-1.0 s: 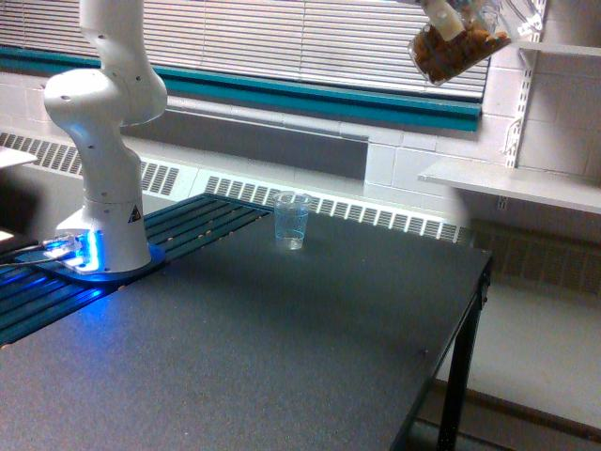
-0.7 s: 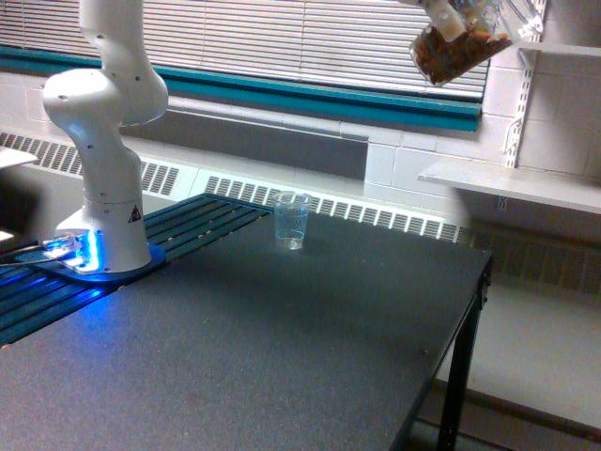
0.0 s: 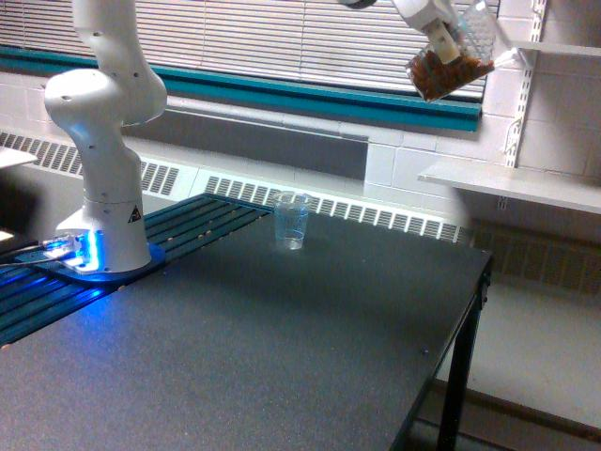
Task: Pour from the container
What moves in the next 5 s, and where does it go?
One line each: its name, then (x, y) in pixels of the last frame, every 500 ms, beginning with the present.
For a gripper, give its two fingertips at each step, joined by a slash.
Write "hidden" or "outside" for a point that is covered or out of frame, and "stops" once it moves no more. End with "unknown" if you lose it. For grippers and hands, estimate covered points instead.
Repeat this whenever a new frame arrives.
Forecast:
clear plastic container: (460, 53) (436, 50) (392, 54) (339, 69) (326, 82) (313, 96) (304, 107) (301, 112) (297, 120) (294, 128) (296, 133)
brown nuts: (445, 73) (421, 69) (380, 69) (331, 83) (317, 96) (304, 109) (295, 119) (293, 124) (292, 131) (293, 137) (295, 140)
gripper: (461, 65)/(462, 66) (433, 62)/(434, 63) (390, 64)/(390, 65) (338, 78)/(338, 79) (307, 106)/(306, 106) (302, 109)/(302, 109) (304, 114)/(305, 114) (302, 117)/(303, 116) (293, 131)/(295, 130) (291, 134)/(293, 133) (290, 138)/(293, 137)

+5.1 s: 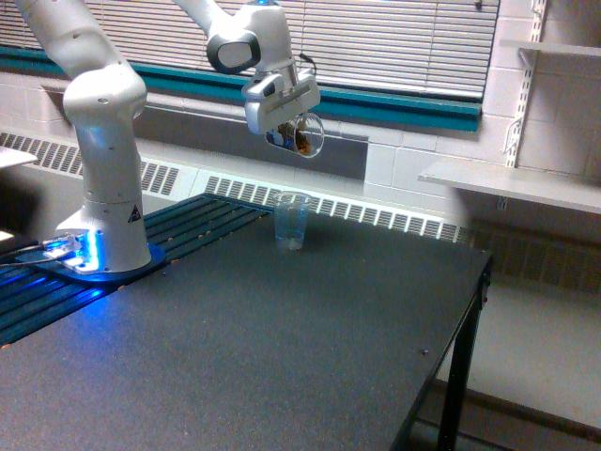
clear plastic container: (296, 133) (292, 141) (289, 146) (287, 150) (284, 154) (283, 157) (283, 161) (283, 163) (288, 163) (295, 164) (309, 173)
brown nuts: (296, 140) (296, 149) (296, 161) (295, 183) (294, 206) (293, 223) (294, 229) (295, 235) stops
gripper: (291, 139)/(293, 137) (288, 144)/(291, 143) (285, 148)/(287, 147) (281, 152)/(284, 150) (280, 154)/(282, 152) (275, 158)/(278, 157) (273, 162)/(275, 160) (275, 163)/(277, 161) (276, 164)/(279, 162) (287, 167)/(290, 165) (308, 181)/(309, 179)

